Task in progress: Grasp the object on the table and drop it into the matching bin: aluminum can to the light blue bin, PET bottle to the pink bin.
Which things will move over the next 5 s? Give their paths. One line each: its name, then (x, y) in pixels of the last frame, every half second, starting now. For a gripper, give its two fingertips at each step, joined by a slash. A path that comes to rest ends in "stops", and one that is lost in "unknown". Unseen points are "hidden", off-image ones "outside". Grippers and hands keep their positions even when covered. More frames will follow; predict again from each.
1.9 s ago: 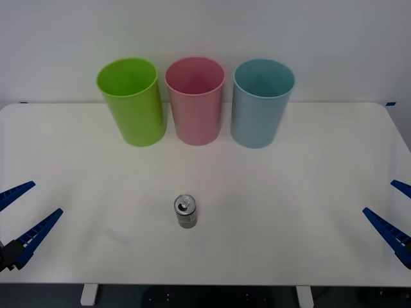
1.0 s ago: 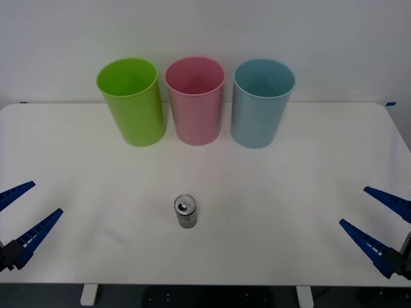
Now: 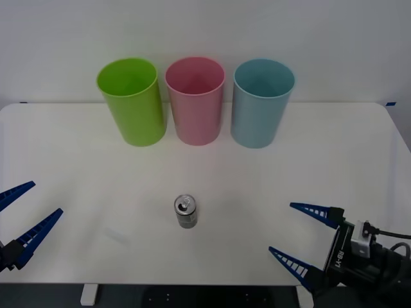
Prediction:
aluminum can: (186, 211) (186, 211) (186, 211) (186, 211) (186, 211) (186, 211) (186, 210) (186, 209) (193, 202) (208, 190) (236, 165)
robot's right gripper: (272, 247)/(292, 206) (236, 238)/(259, 201) (215, 233)/(239, 198) (200, 225)/(223, 193) (185, 226)/(207, 195) (170, 225)/(193, 194) (169, 223)/(189, 196) (178, 210)/(181, 207) (182, 198)/(183, 196) (196, 187)/(197, 186) (224, 159)/(225, 158)

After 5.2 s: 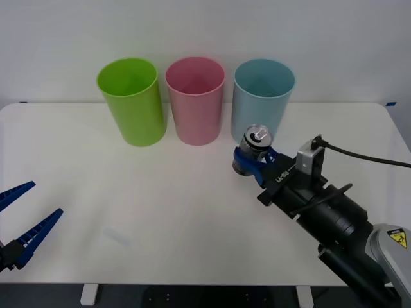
aluminum can: (252, 150) (280, 109) (298, 76) (297, 51) (281, 42) (273, 42) hidden hidden hidden hidden hidden
robot's right gripper: (241, 142)/(243, 141) (268, 98)/(270, 97) (285, 67)/(287, 67) (286, 43)/(287, 43) (271, 37)/(273, 37) (263, 38)/(265, 38) (250, 43)/(272, 37) (246, 49)/(279, 40) (255, 62)/(289, 49) (264, 99)/(297, 80) (281, 150)/(311, 118)

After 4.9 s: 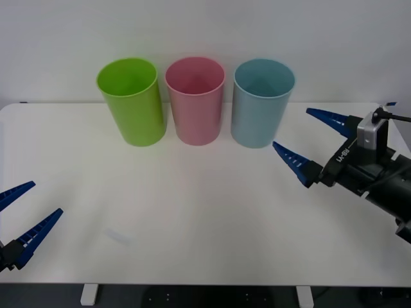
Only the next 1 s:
robot's right gripper: (278, 144)/(308, 113) (303, 183)/(327, 145) (318, 212)/(341, 173)

